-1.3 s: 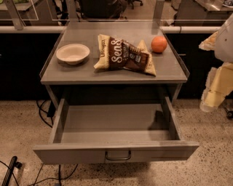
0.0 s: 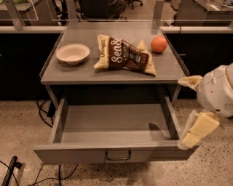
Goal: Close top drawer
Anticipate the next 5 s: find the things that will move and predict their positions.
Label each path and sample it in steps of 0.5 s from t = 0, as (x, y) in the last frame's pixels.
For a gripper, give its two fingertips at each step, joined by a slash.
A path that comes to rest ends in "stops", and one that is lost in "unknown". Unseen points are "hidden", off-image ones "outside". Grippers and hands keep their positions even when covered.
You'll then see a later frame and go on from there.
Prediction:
gray top drawer: (116, 127) (116, 127) (116, 127) (116, 127) (116, 127) (116, 127) (116, 127) (116, 125) (116, 117) stops
robot gripper: (179, 81)/(182, 146) (171, 102)/(173, 136) (164, 123)/(165, 126) (162, 129)/(163, 133) (159, 146)/(160, 149) (157, 154)/(157, 157) (156, 157)/(157, 160) (153, 150)/(150, 164) (153, 146)/(149, 156) (147, 137)/(146, 142) (145, 134)/(145, 137)

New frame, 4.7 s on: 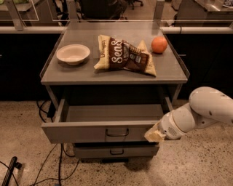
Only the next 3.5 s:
gray top drawer: (116, 116) (116, 115) (116, 113) (116, 109) (116, 107) (116, 107) (116, 105) (116, 103)
robot gripper: (145, 134)/(145, 137) (146, 132)/(144, 141) (148, 126)/(140, 153) (139, 124)/(137, 133) (134, 119)/(134, 122) (134, 119)/(134, 122) (138, 114)/(133, 128) (142, 109)/(132, 135)

